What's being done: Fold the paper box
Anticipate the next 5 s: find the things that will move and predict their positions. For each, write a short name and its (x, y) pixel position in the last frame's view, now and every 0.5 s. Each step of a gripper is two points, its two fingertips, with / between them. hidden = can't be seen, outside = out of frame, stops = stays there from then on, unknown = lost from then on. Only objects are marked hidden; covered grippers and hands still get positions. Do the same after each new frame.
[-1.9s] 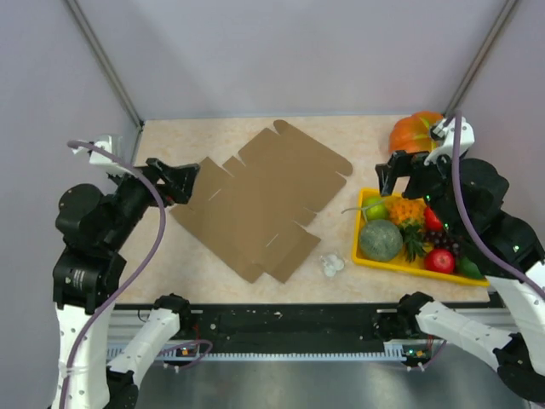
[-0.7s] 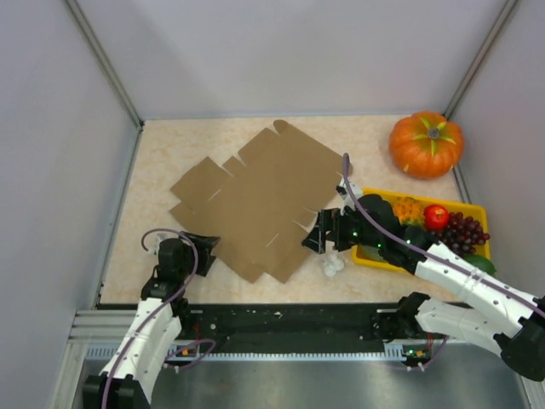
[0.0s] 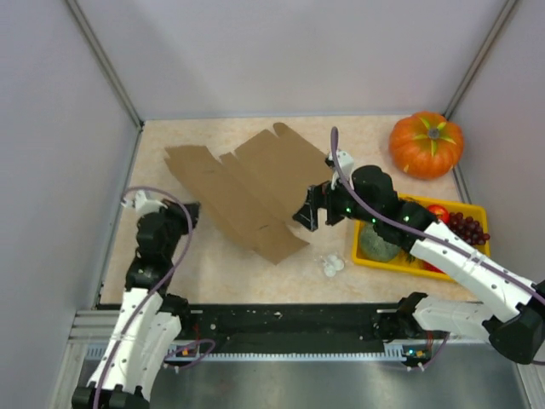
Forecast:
brown cardboard box blank: (251, 189) (195, 183) (185, 202) (176, 221) (175, 232) (212, 213) (240, 201) (227, 233) (222, 224) (223, 211) (228, 211)
robot's left gripper: (197, 203)/(197, 203) (160, 136)/(160, 136) (163, 169)/(190, 167) (201, 217)/(219, 209) (208, 218)/(225, 212) (209, 219)/(225, 213) (217, 218)/(231, 209) (223, 211)/(239, 199) (241, 191)/(254, 180) (249, 175)/(265, 167) (209, 175)/(228, 168)
robot's right gripper: (294, 215)/(317, 203) (283, 171)/(305, 143) (262, 139)/(285, 109) (252, 198)/(272, 193) (246, 216)/(260, 221) (251, 214)/(251, 214) (306, 199)/(306, 199) (286, 246)/(286, 246) (281, 251)/(282, 252) (273, 259)/(293, 252) (278, 153)/(297, 155)

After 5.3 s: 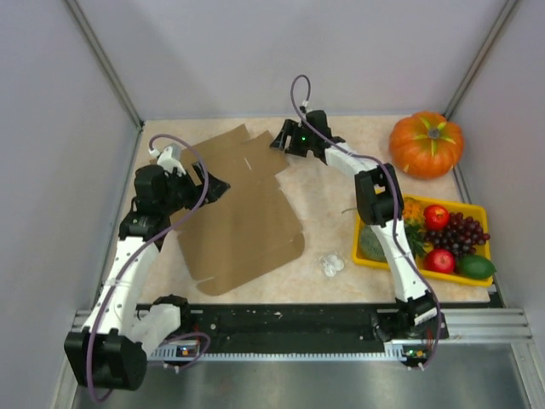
brown cardboard box blank: (232, 211) (233, 206) (239, 198) (249, 192) (254, 187) (260, 182) (263, 180) (260, 197) (258, 202) (248, 199) (232, 188)
robot's left gripper: (209, 191)/(228, 184) (199, 194)/(218, 185) (163, 172)/(172, 156) (162, 150)/(169, 141) (176, 155)/(182, 148) (182, 147)/(182, 146) (193, 134)/(193, 134) (198, 143)/(198, 143) (203, 148)/(203, 148) (194, 143)/(195, 143) (154, 156)/(180, 152)
robot's right gripper: (270, 148)/(284, 152) (268, 150)/(268, 150) (280, 119)/(280, 119) (295, 125)/(295, 125) (296, 120)/(296, 120) (298, 131)/(306, 131) (301, 130)/(325, 107) (250, 123)/(258, 94) (238, 149)/(239, 127) (230, 129)/(230, 128) (232, 119)/(232, 119)

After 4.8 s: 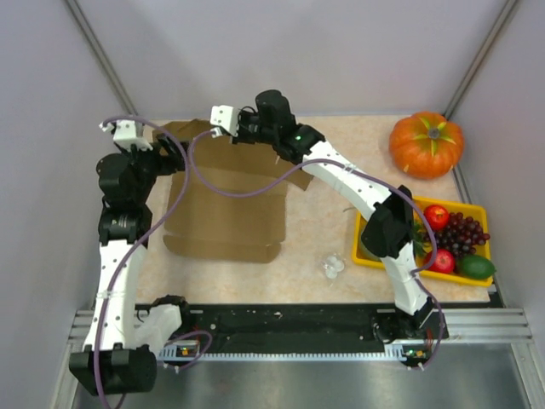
brown cardboard box blank: (230, 188) (236, 187) (242, 186) (242, 183) (233, 183) (235, 170) stops
robot's left gripper: (161, 143)/(186, 141) (168, 147)/(194, 146) (178, 113)/(201, 122) (203, 120)/(203, 120) (192, 113)/(198, 116) (147, 169)/(164, 161) (171, 171)/(183, 162) (167, 140)/(179, 137) (180, 138)/(192, 138) (177, 138)/(191, 137) (192, 142)/(202, 142)
robot's right gripper: (227, 125)/(227, 125) (238, 116)/(238, 116) (239, 120)/(239, 120) (239, 121)/(240, 118) (240, 121)/(240, 120) (259, 113)/(259, 113) stops

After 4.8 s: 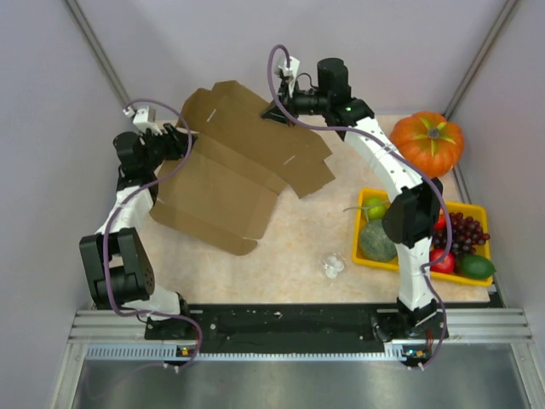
brown cardboard box blank: (233, 166) (233, 172) (236, 179) (239, 183) (242, 186) (253, 192) (265, 200) (263, 210) (263, 215) stops
robot's left gripper: (184, 136)/(196, 135) (204, 157)/(216, 155) (199, 158)/(212, 159) (185, 98)/(191, 97) (228, 109)/(229, 108) (218, 121)/(225, 120) (197, 148)/(212, 144) (202, 158)/(212, 154) (194, 172)/(207, 167) (209, 155)/(220, 153) (173, 153)/(182, 146)
robot's right gripper: (260, 115)/(260, 115) (253, 120)/(253, 120) (255, 129)/(255, 129) (256, 132)/(256, 132) (257, 134)/(257, 134) (264, 133)/(264, 133) (270, 144)/(270, 144) (264, 148)/(264, 148) (263, 154)/(263, 154) stops

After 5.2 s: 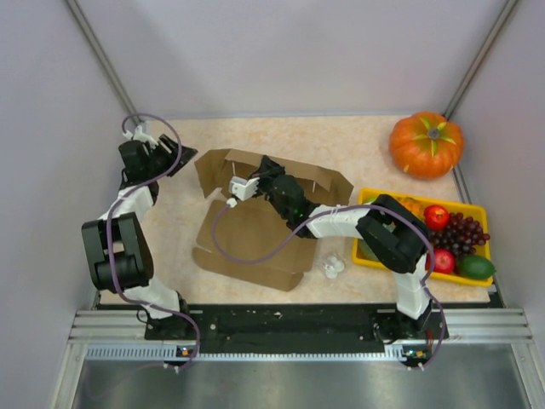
small clear plastic bag: (333, 266) (333, 266) (335, 266) (335, 266) (335, 266) (335, 266) (335, 266) (336, 266) (341, 269) stops
robot's left gripper: (187, 157)/(196, 149) (203, 150)/(212, 150) (215, 169)/(226, 171) (225, 168)/(225, 168) (223, 170)/(223, 170) (219, 170)/(219, 170) (217, 172)/(217, 172) (190, 179)/(202, 176) (185, 196)/(191, 192) (208, 183)/(212, 181) (196, 188)/(204, 183)
robot's right gripper: (263, 157)/(263, 157) (262, 158)/(262, 158) (260, 159)/(260, 159) (267, 171)/(278, 150) (283, 190)/(311, 180) (272, 172)/(280, 190) (267, 162)/(268, 168) (274, 168)/(274, 168) (278, 169)/(278, 169) stops

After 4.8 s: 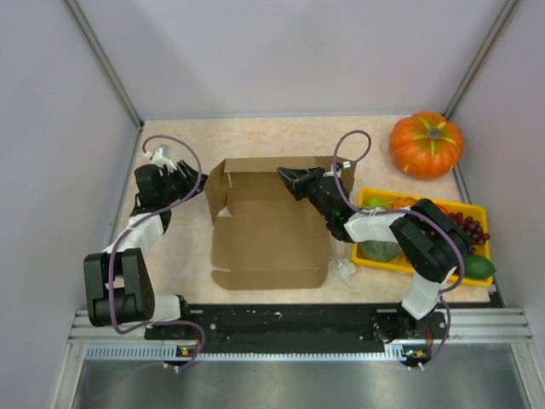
brown cardboard box blank: (273, 220) (272, 220) (272, 220) (272, 221) (272, 221) (274, 220) (278, 219) (284, 221) (285, 224) stops
robot's left gripper: (204, 182)/(212, 178) (196, 210)/(200, 204) (215, 232)/(215, 232) (210, 222)/(210, 222) (183, 208)/(199, 191) (202, 195)/(214, 189) (214, 193)/(214, 193) (227, 204)/(227, 204) (234, 207)/(239, 205) (233, 209)/(248, 205) (198, 211)/(213, 204)
robot's right gripper: (279, 169)/(279, 169) (279, 169)/(279, 169) (279, 169)/(279, 169) (279, 171)/(279, 171) (279, 171)/(279, 171) (279, 171)/(279, 171) (280, 170)/(280, 170) (282, 172)/(282, 172) (292, 181)/(292, 181) stops

